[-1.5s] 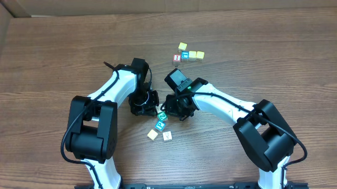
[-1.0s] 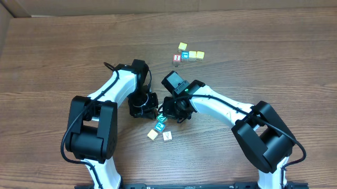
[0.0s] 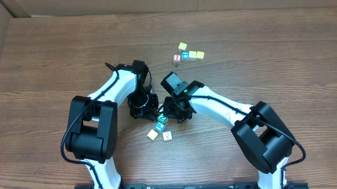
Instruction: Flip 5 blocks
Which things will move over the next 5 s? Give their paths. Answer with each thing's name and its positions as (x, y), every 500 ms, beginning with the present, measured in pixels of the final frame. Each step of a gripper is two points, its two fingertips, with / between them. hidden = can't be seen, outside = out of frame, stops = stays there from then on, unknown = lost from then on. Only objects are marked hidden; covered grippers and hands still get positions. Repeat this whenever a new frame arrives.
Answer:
robot's left gripper: (155, 120)/(155, 120) (156, 117)/(156, 117) (156, 115)/(156, 115) (148, 115)/(148, 115) (153, 119)/(153, 119) (157, 117)/(157, 117) (158, 117)/(158, 117) (154, 112)/(154, 112) (155, 107)/(155, 107) (160, 101)/(160, 101) (163, 102)/(163, 102)
robot's right gripper: (170, 115)/(170, 115) (170, 116)/(170, 116) (170, 116)/(170, 116) (182, 114)/(182, 114) (174, 121)/(174, 121) (169, 121)/(169, 121) (170, 119)/(170, 119) (178, 100)/(179, 100) (172, 104)/(172, 104) (172, 105)/(172, 105) (176, 105)/(176, 105)

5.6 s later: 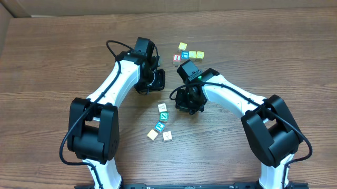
robot's left gripper: (161, 88)/(161, 88) (142, 90)/(142, 90) (129, 91)/(129, 91) (129, 91)/(129, 91) (133, 100)/(133, 100) (137, 106)/(137, 106) (143, 115)/(143, 115) (151, 115)/(152, 115) (153, 113)/(153, 113) (155, 112)/(155, 111) (156, 112)/(156, 112)
robot's right gripper: (181, 110)/(181, 110) (172, 111)/(172, 111) (172, 114)/(172, 114) (169, 115)/(169, 115) (173, 105)/(173, 105) (168, 94)/(169, 94) (166, 98)/(166, 98) (166, 102)/(166, 102) (168, 103)/(168, 103) (176, 109)/(176, 109) (178, 113)/(178, 113)

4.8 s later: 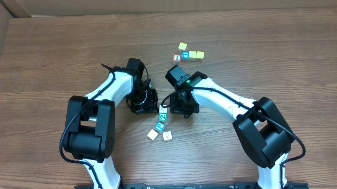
robot's left gripper: (157, 112)/(157, 112) (155, 115)/(155, 115) (155, 117)/(155, 117) (156, 115)/(156, 115) (157, 115)/(157, 115) (157, 115)/(157, 115) (157, 113)/(157, 113) (157, 114)/(157, 114) (157, 114)/(157, 114) (151, 114)/(152, 114) (125, 90)/(128, 89)
robot's right gripper: (179, 112)/(179, 112) (174, 112)/(174, 112) (171, 115)/(171, 115) (169, 114)/(169, 114) (169, 114)/(169, 114) (168, 113)/(168, 113) (168, 114)/(168, 114) (168, 113)/(168, 113) (168, 112)/(169, 112) (172, 113)/(176, 113) (172, 113)/(177, 113)

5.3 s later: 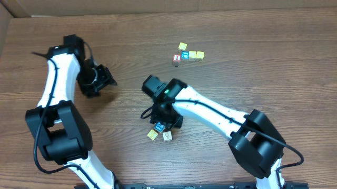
robot's right gripper: (156, 122)/(171, 125) (157, 119)/(169, 123) (157, 122)/(168, 126) (155, 127)/(165, 130) (157, 125)/(166, 128) (157, 126)/(167, 128) (159, 124)/(168, 125) (159, 127)/(169, 128) (160, 127)/(167, 128) (160, 123)/(167, 124) (159, 123)/(169, 124)

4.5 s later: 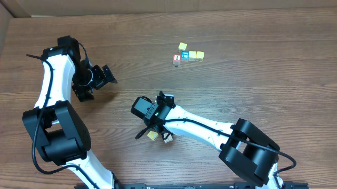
robot's right gripper: (160, 123)/(167, 124) (159, 123)/(169, 124) (159, 123)/(169, 123) (159, 123)/(168, 123) (159, 123)/(167, 123) (158, 123)/(168, 123) (159, 122)/(169, 121) (156, 128)/(166, 128) (147, 131)/(157, 132) (146, 131)/(156, 132) (144, 125)/(155, 124)

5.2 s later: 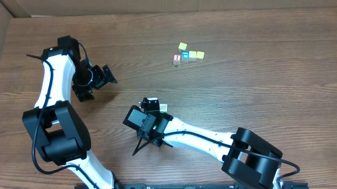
robot's right gripper: (144, 127)/(154, 126) (144, 136)/(154, 135) (144, 143)/(153, 141) (163, 130)/(179, 127) (162, 136)/(173, 132) (161, 138)/(172, 134) (162, 138)/(171, 135) (162, 138)/(171, 135) (164, 138)/(170, 136) (160, 136)/(167, 134) (158, 134)/(169, 133)

